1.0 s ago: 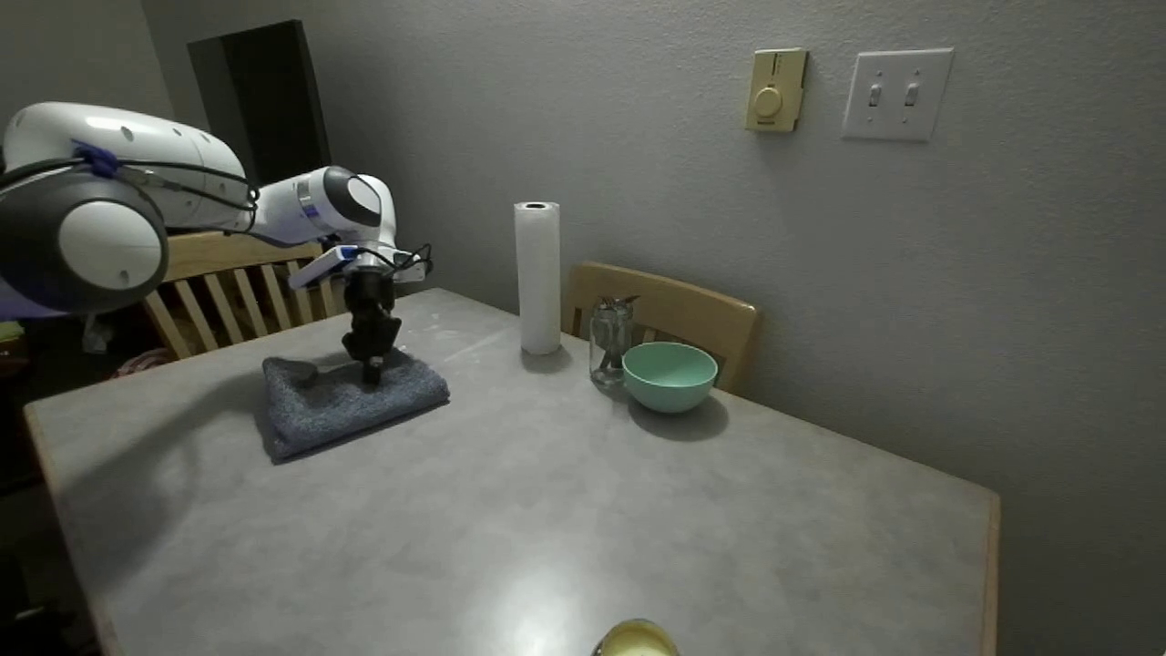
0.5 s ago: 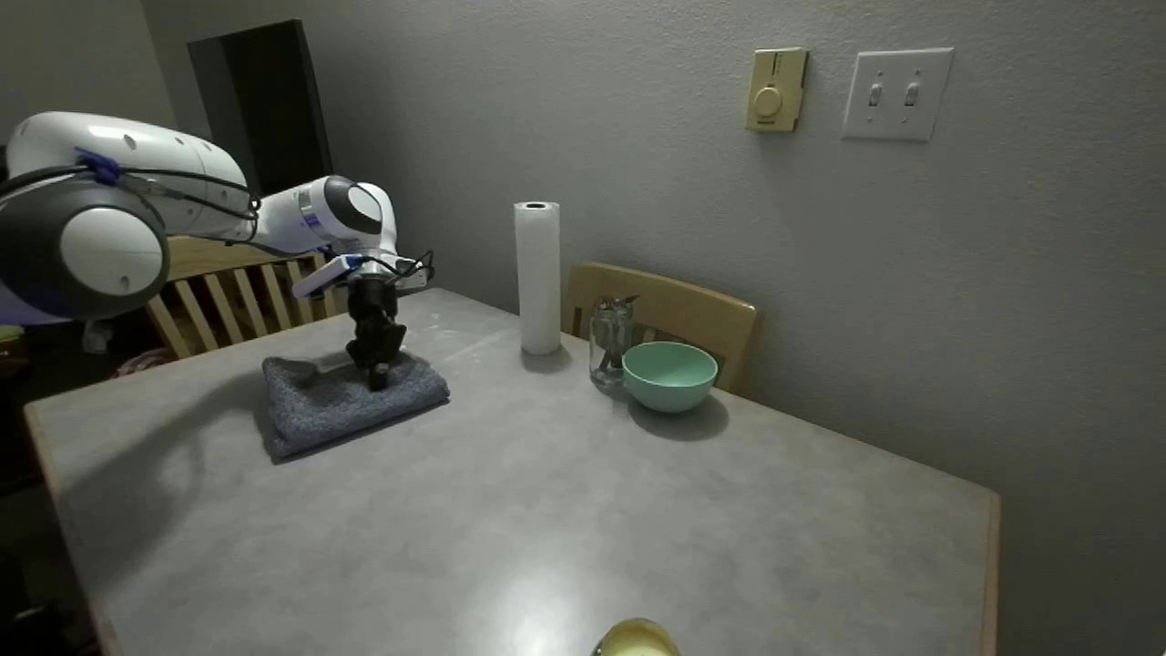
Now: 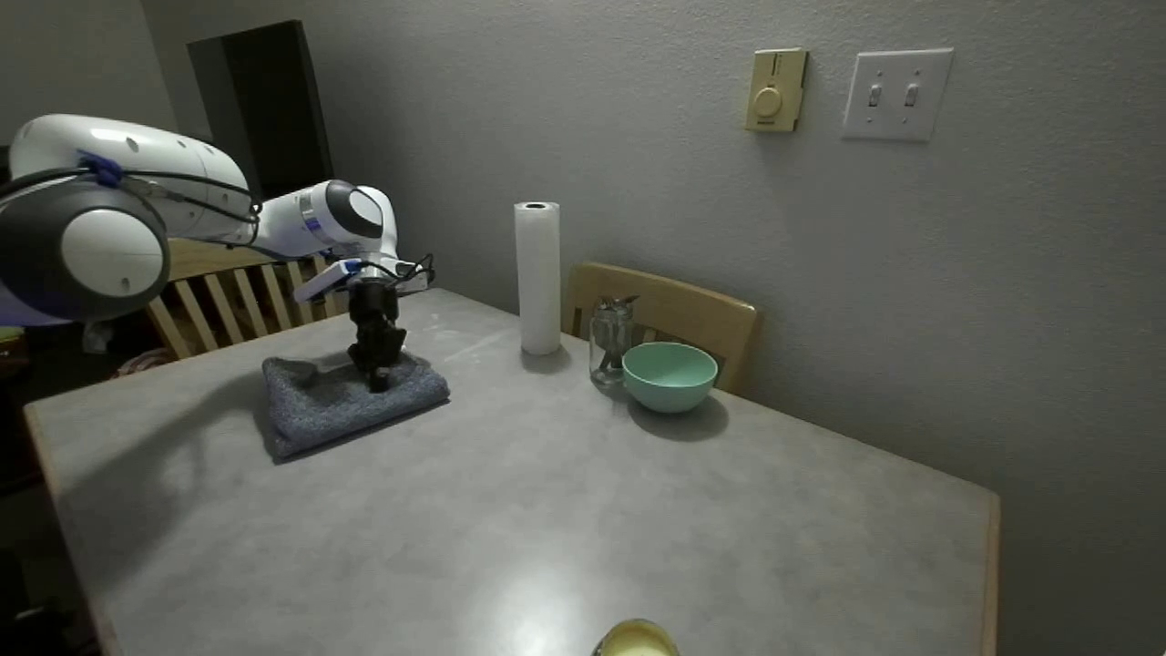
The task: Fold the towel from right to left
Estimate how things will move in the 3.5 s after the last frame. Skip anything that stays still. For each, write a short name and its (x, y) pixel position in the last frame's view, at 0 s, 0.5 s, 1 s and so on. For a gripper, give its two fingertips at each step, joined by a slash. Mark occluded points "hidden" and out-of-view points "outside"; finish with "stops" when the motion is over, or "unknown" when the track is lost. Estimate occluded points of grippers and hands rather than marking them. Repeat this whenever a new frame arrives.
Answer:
gripper: (380, 391)/(380, 391) (385, 388)/(378, 390) (390, 383)/(375, 389) (391, 382)/(374, 388) (392, 329)/(366, 348) (365, 275)/(362, 300) (382, 270)/(387, 278) unknown

